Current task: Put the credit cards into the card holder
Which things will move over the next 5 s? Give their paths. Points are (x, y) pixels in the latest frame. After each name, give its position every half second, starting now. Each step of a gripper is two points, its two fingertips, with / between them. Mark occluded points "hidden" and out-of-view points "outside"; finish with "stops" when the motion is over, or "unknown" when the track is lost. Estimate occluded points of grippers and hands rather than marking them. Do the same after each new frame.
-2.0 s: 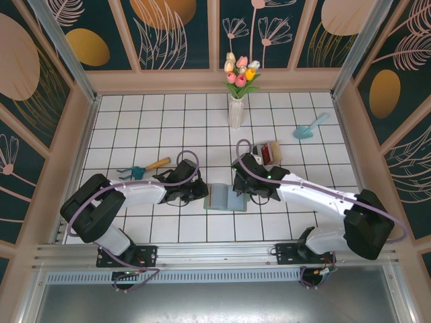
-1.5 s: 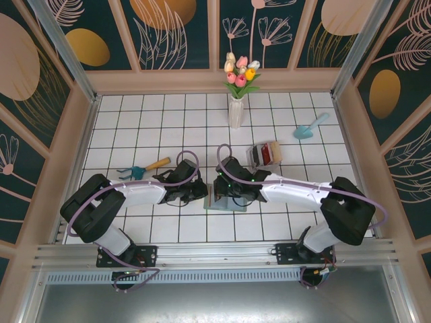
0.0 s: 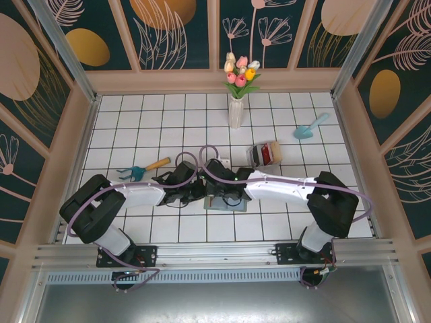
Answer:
black credit card: (210, 194) (223, 193) (235, 191) (230, 194) (232, 196) (232, 196) (230, 196) (226, 197) (223, 197) (221, 197) (218, 197)
robot's right gripper: (214, 185)/(215, 185) (225, 189)/(226, 189) (248, 185)/(249, 186) (232, 189)/(233, 189) (236, 195)/(237, 195) (237, 194)/(238, 194) (234, 194)/(235, 195) (230, 195)/(231, 196) (227, 195)/(227, 195) (222, 194)/(226, 196) (226, 196)/(227, 197)

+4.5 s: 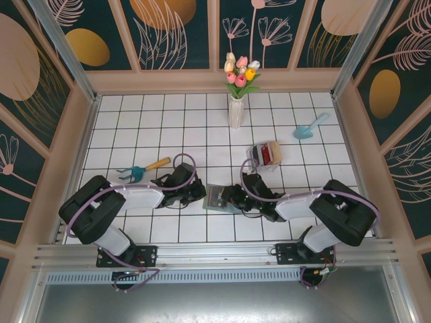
robot's left gripper: (204, 193)/(205, 193) (204, 193)/(205, 193) (204, 193)/(205, 193) (196, 193)/(200, 191) (218, 183)/(220, 183) (216, 190)/(216, 190) (216, 190)/(216, 190) (215, 189)/(215, 189) (214, 190)/(215, 190) (214, 190)/(215, 189) (215, 174)/(221, 172)
robot's right gripper: (222, 194)/(226, 196) (226, 196)/(227, 197) (222, 196)/(223, 196) (230, 190)/(234, 191) (227, 192)/(229, 192) (241, 195)/(244, 195) (259, 195)/(263, 197) (231, 183)/(234, 184) (231, 196)/(233, 196) (239, 183)/(244, 184) (264, 150)/(273, 151)

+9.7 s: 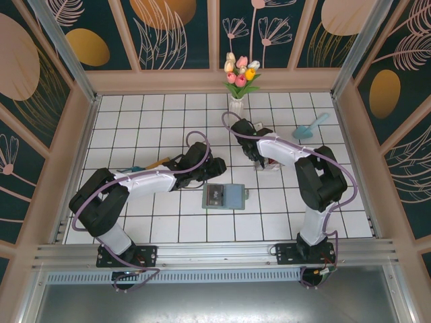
clear plastic box of cards: (268, 157) (268, 157) (266, 157) (258, 159) (251, 161) (252, 161) (253, 161) (254, 161) (256, 160) stops
robot's right gripper: (264, 149)/(267, 148) (261, 150)/(268, 148) (259, 152)/(263, 151) (246, 155)/(249, 155) (243, 157)/(249, 156) (242, 159)/(251, 156) (245, 156)/(251, 153) (247, 155)/(250, 153) (249, 153)/(252, 152) (252, 153)/(255, 151) (252, 152)/(255, 152)

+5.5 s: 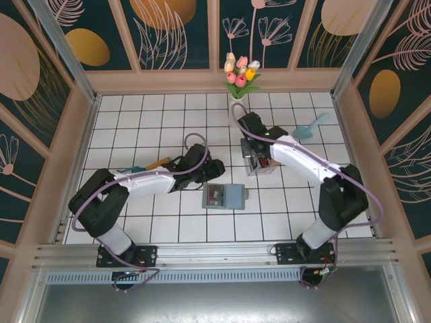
black credit card: (245, 151) (240, 147) (237, 145) (236, 145) (234, 147) (229, 152) (223, 156) (220, 161) (218, 165) (217, 174) (216, 188)
robot's left gripper: (213, 171)/(222, 168) (221, 154)/(228, 147) (233, 146)/(234, 142) (234, 142)/(234, 141) (233, 143)/(233, 141) (234, 144)/(233, 142) (226, 148)/(226, 148) (215, 162)/(216, 162) (215, 163)/(216, 163) (216, 173)/(217, 172) (215, 187)/(216, 186)
robot's right gripper: (254, 147)/(255, 147) (249, 142)/(249, 142) (241, 141)/(241, 141) (239, 141)/(243, 143) (239, 142)/(241, 143) (243, 140)/(245, 141) (260, 140)/(261, 140) (256, 149)/(257, 148) (254, 153)/(257, 152) (251, 151)/(259, 151) (243, 181)/(250, 182)

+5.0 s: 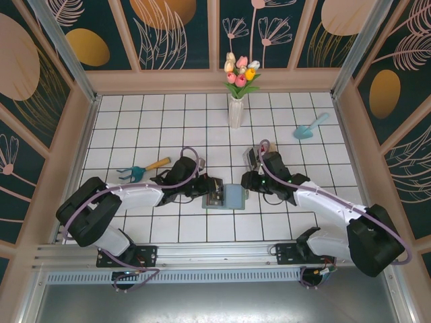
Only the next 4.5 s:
black credit card: (216, 188) (220, 193) (222, 194) (223, 195) stops
robot's left gripper: (215, 187)/(216, 186) (218, 191)/(219, 191) (221, 192)/(222, 192) (223, 192)/(224, 192) (227, 194)/(228, 193) (230, 193)/(233, 192) (222, 192)/(226, 191) (224, 192)/(224, 191) (225, 192)/(226, 192) (224, 192)/(228, 191)
robot's right gripper: (243, 181)/(250, 182) (244, 186)/(251, 188) (246, 191)/(251, 193) stops

